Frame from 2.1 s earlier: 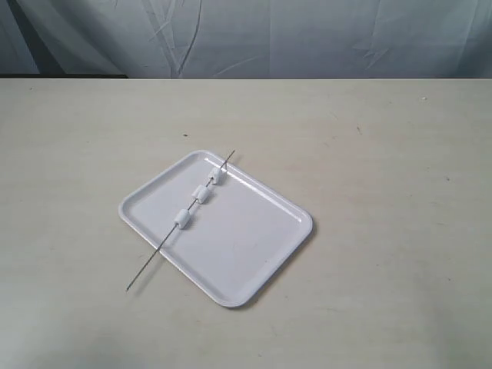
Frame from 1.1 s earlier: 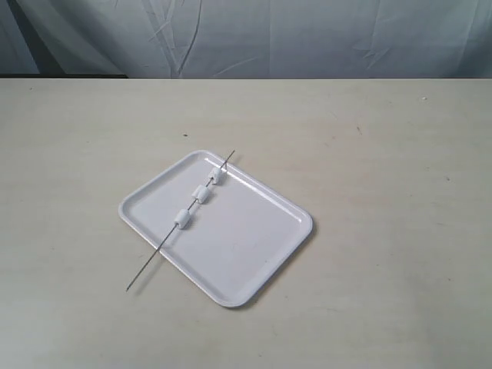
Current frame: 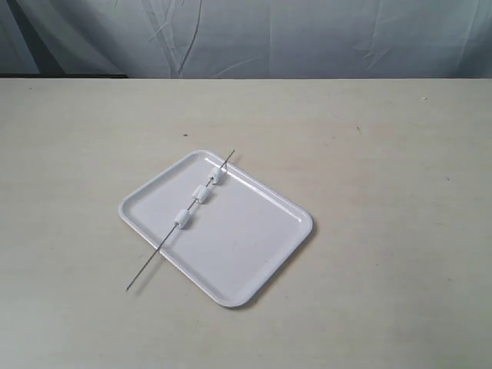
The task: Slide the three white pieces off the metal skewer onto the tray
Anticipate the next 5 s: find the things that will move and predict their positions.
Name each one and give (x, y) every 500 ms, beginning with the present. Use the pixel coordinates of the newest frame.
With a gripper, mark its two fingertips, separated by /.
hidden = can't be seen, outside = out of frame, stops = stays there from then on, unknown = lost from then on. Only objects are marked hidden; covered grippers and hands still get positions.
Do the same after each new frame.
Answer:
thin metal skewer: (181, 220) (181, 220) (181, 220) (181, 220) (181, 220) (181, 220) (181, 220) (180, 219) (179, 216) (186, 225) (190, 237)
white marshmallow piece: (217, 175) (217, 175) (217, 175) (217, 175) (217, 175) (217, 175) (217, 175) (218, 175) (225, 173) (234, 172) (240, 179)
white marshmallow piece: (201, 194) (201, 194) (201, 194) (201, 194) (201, 194) (201, 194) (201, 194) (202, 193) (206, 191) (214, 193) (220, 202)
white marshmallow piece: (182, 218) (182, 218) (182, 218) (182, 218) (182, 218) (182, 218) (182, 218) (181, 217) (180, 216) (187, 223) (192, 234)
robot's left gripper: outside (82, 23)/(82, 23) (57, 79)/(57, 79) outside (100, 266)/(109, 271) (121, 268)/(136, 277) (138, 273)/(152, 283) (141, 271)/(146, 275) (135, 268)/(136, 269) (122, 298)/(124, 298) (143, 301)/(145, 302)
robot's right gripper: outside outside outside outside outside outside outside outside (456, 183)/(464, 187) (318, 183)/(336, 201) (239, 165)/(259, 178)

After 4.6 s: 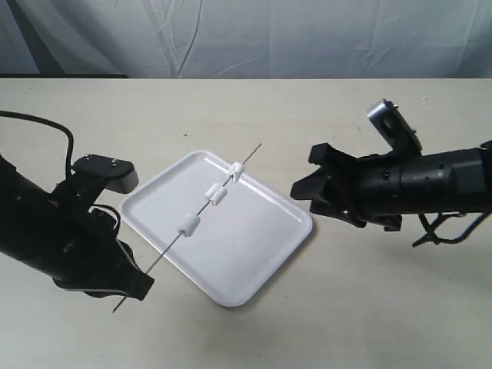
thin metal skewer: (188, 228) (191, 239) (197, 234) (202, 229) (201, 229) (198, 232) (194, 238) (180, 248) (181, 244) (162, 257) (163, 250)
white marshmallow piece: (236, 171) (241, 181) (247, 175) (251, 171) (252, 171) (250, 173) (247, 175) (241, 155) (247, 137) (253, 175) (235, 234)
white marshmallow piece: (216, 194) (221, 204) (227, 197) (232, 192) (233, 193) (230, 195) (225, 198) (208, 203) (207, 198) (187, 217) (187, 210)
white marshmallow piece: (189, 224) (192, 237) (199, 231) (204, 226) (203, 227) (200, 230) (195, 234) (181, 245) (181, 241) (163, 255) (165, 247)
robot's left gripper: (136, 290)/(137, 291) (143, 304)/(144, 304) (150, 293)/(151, 294) (158, 292)/(159, 292) (158, 291)/(159, 292) (150, 294)/(151, 295) (142, 306)/(144, 306) (136, 330)/(137, 331) (138, 326)/(139, 326) (126, 335)/(127, 336) (125, 319)/(126, 319)
robot's right gripper: (297, 189)/(316, 205) (240, 163)/(260, 177) (240, 163)/(260, 177) (242, 165)/(257, 176) (244, 166)/(255, 175) (243, 167)/(253, 175) (244, 169)/(250, 174) (239, 149)/(244, 153) (246, 132)/(252, 135) (252, 140)/(257, 141) (229, 216)/(248, 220)

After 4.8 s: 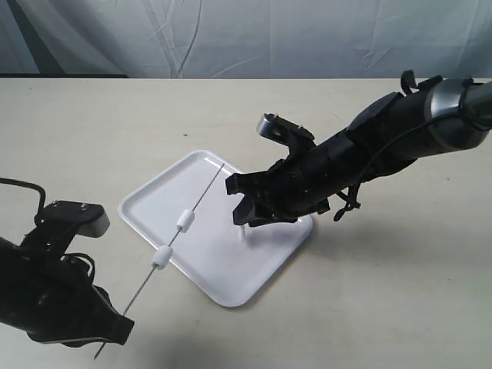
thin metal skewer: (160, 260) (168, 234) (173, 230) (178, 226) (181, 224) (176, 226) (164, 239) (156, 245) (148, 251) (157, 218) (178, 194)
white marshmallow piece: (242, 224) (224, 251) stops
white marshmallow piece: (185, 220) (191, 196) (194, 193) (197, 189) (200, 188) (195, 187) (195, 155) hidden hidden hidden (218, 207)
white marshmallow piece: (162, 257) (169, 231) (175, 226) (180, 222) (182, 222) (177, 224) (164, 239) (156, 245) (148, 251) (156, 219) (178, 194)
robot's left gripper: (119, 331)/(121, 332) (129, 306)/(131, 306) (139, 300)/(141, 301) (144, 297)/(145, 297) (146, 296)/(148, 296) (142, 308)/(143, 309) (136, 331)/(138, 332) (136, 332)/(138, 332) (125, 348)/(127, 349) (115, 301)/(117, 302) (146, 275)/(147, 275)
robot's right gripper: (234, 219)/(248, 222) (191, 197)/(209, 206) (184, 181)/(201, 193) (190, 179)/(208, 191) (195, 182)/(204, 188) (195, 179)/(201, 183) (194, 147)/(200, 150) (203, 118)/(209, 121) (233, 101)/(239, 103) (222, 198)/(238, 201) (174, 195)/(186, 201)

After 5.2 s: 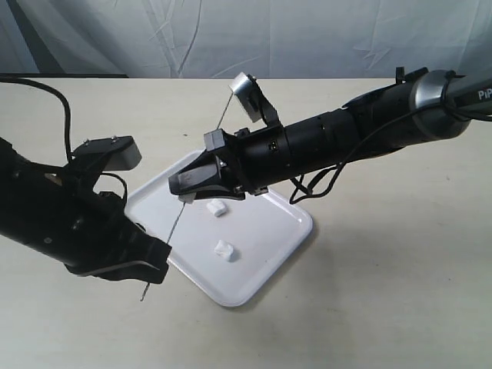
thin metal skewer: (187, 194) (181, 179) (182, 177) (176, 185) (155, 240) (144, 259) (136, 244) (157, 249) (174, 236) (180, 223) (181, 222)
white marshmallow piece: (187, 194) (178, 193) (177, 192) (177, 182) (192, 149) (224, 124) (244, 197) (238, 216) (234, 214) stops
robot's left gripper: (158, 274)/(160, 275) (155, 261)/(157, 261) (156, 258)/(157, 258) (154, 264)/(155, 265) (122, 342)/(123, 343) outside (89, 327)/(90, 327) (111, 330)/(112, 330) (140, 298)/(141, 299) (107, 293)/(123, 305) (58, 134)/(79, 148)
robot's right gripper: (170, 184)/(181, 191) (171, 184)/(181, 190) (173, 184)/(181, 189) (172, 173)/(178, 178) (185, 145)/(193, 149) (218, 103)/(227, 107) (241, 198)/(249, 199) (239, 211)/(257, 212) (243, 183)/(261, 180) (251, 150)/(270, 145) (340, 81)/(362, 67)

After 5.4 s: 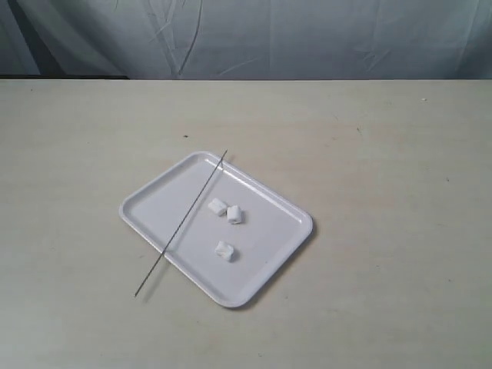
robot's right gripper: outside (477, 274)/(489, 241) (441, 265)/(457, 251) (438, 269)/(454, 255) (490, 222)/outside outside outside outside outside outside outside

